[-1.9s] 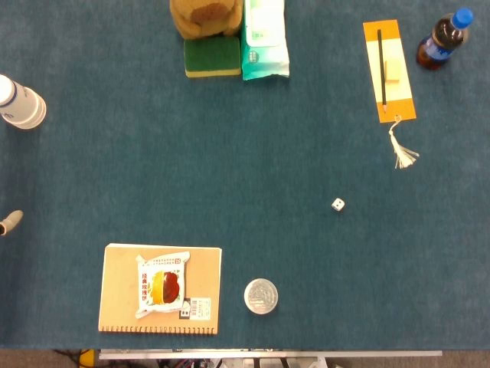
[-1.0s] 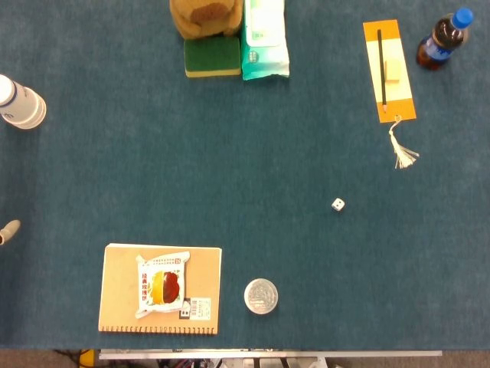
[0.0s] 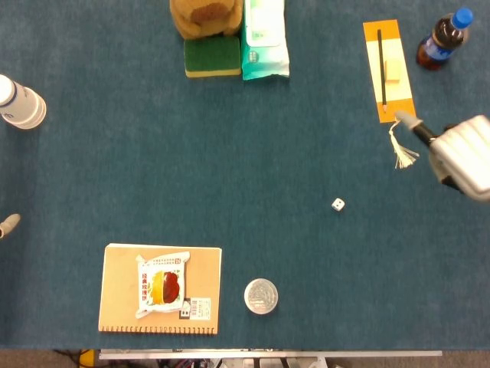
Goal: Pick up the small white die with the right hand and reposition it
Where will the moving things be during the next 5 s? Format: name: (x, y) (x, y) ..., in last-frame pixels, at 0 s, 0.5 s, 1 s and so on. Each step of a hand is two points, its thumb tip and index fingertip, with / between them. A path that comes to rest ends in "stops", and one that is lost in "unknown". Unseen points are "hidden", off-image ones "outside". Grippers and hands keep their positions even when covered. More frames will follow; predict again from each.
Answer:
small white die: (338, 205) (338, 205) (338, 205) (338, 205) (338, 205) (338, 205) (338, 205) (338, 204) (338, 203) (341, 199) (345, 195)
right robot hand: (433, 156)/(397, 114) (377, 162)/(334, 129) (361, 179)/(325, 155) (354, 209)/(323, 192) (358, 215)/(330, 202) (354, 217)/(328, 207) (355, 219)/(331, 210) (355, 218)/(333, 210) (354, 215)/(333, 207) (358, 211)/(336, 202) (366, 208)/(343, 198)

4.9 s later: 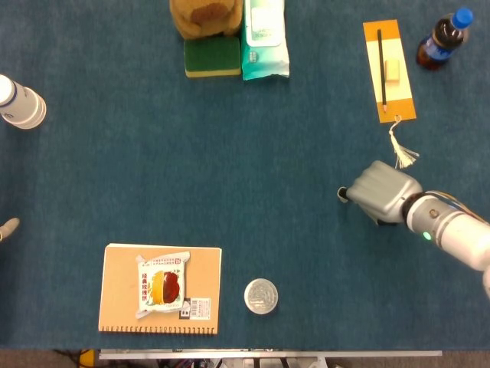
small white die: (345, 195) (345, 195) (345, 195) (345, 195) (344, 194) (338, 190) (333, 187) (332, 186) stops
right robot hand: (365, 207)/(342, 197) (371, 210)/(348, 199) (376, 212)/(353, 201) (376, 211)/(355, 201) (370, 207)/(349, 197) (364, 203)/(343, 192) (360, 196)/(338, 182) (363, 200)/(341, 187) (362, 200)/(340, 188) (359, 198)/(338, 186) (356, 194)/(335, 181)

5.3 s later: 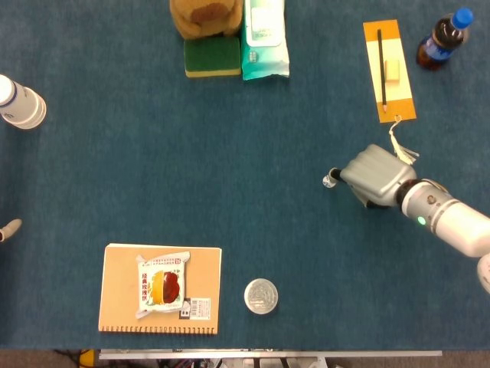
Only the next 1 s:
left robot hand: (19, 222)/(0, 149) (19, 218)/(0, 146) (30, 199)/(2, 121)
right robot hand: (354, 190)/(333, 176) (356, 175)/(330, 161) (431, 148)/(398, 116)

